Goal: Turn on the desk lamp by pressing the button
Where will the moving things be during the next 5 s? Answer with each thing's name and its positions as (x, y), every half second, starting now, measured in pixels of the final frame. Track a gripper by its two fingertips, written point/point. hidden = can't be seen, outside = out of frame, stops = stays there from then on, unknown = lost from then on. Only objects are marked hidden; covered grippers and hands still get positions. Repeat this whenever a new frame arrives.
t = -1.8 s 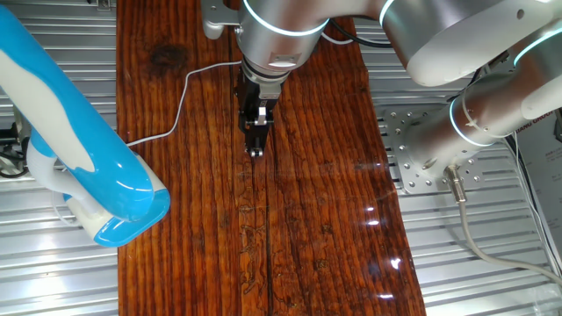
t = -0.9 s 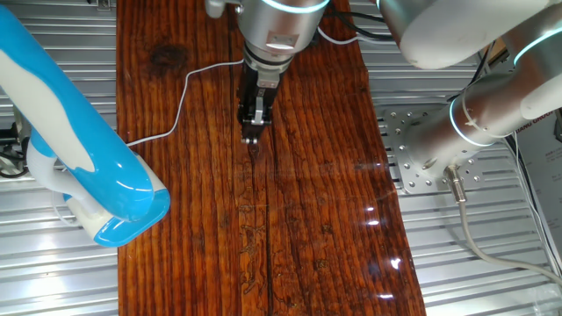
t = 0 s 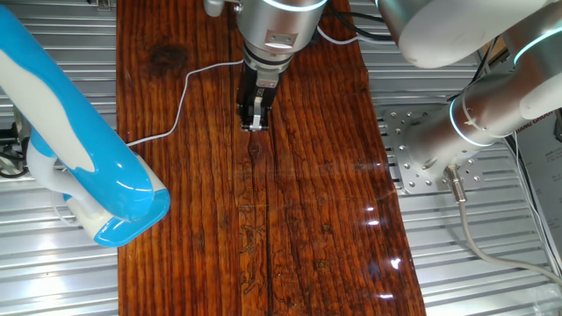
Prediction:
gripper: (246, 127)/(246, 127) (245, 127)/(245, 127) (245, 127)/(245, 127) (245, 127)/(245, 127) (242, 129)/(242, 129) (234, 131)/(234, 131) (231, 132)/(231, 132) (226, 135)/(226, 135) (219, 140)/(219, 140) (218, 143)/(218, 143) (213, 145)/(213, 145)

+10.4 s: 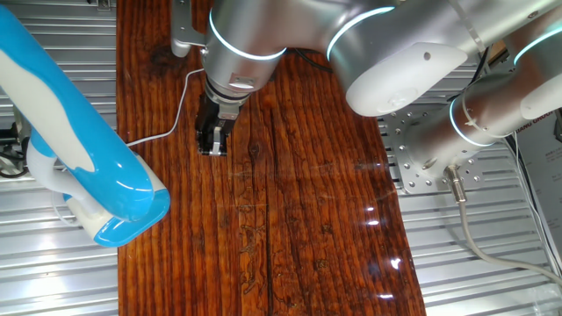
gripper: (203, 150)/(203, 150) (203, 150)/(203, 150) (203, 150)/(203, 150) (202, 150)/(202, 150) (203, 150)/(203, 150) (203, 150)/(203, 150) (204, 150)/(204, 150) (207, 150)/(207, 150) (216, 158)/(216, 158) (210, 157)/(210, 157) (204, 156)/(204, 156)

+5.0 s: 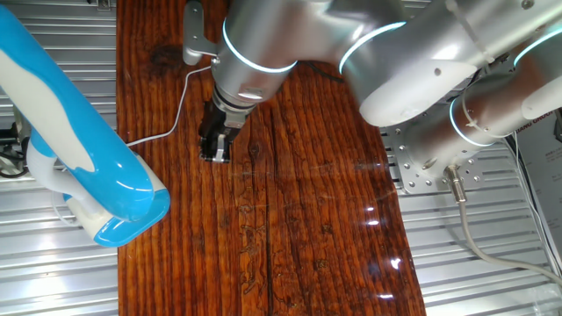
gripper: (204, 156)/(204, 156) (202, 156)/(202, 156) (201, 146)/(201, 146) (197, 129)/(197, 129) (199, 136)/(199, 136) (200, 140)/(200, 140) (197, 139)/(197, 139) (195, 140)/(195, 140) (198, 148)/(198, 148) stops

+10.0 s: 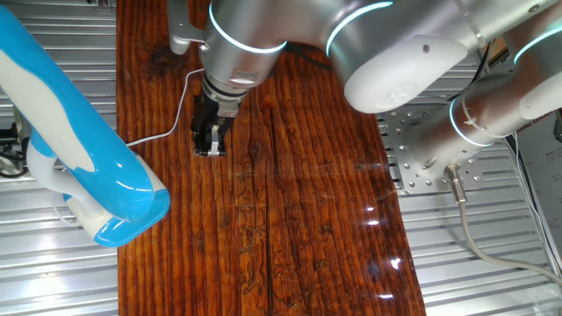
gripper: (198, 152)/(198, 152) (197, 152)/(197, 152) (198, 152)/(198, 152) (198, 152)/(198, 152) (199, 152)/(199, 152) (199, 152)/(199, 152) (199, 152)/(199, 152) (199, 152)/(199, 152) (199, 152)/(199, 152) (199, 154)/(199, 154) (198, 165)/(198, 165)

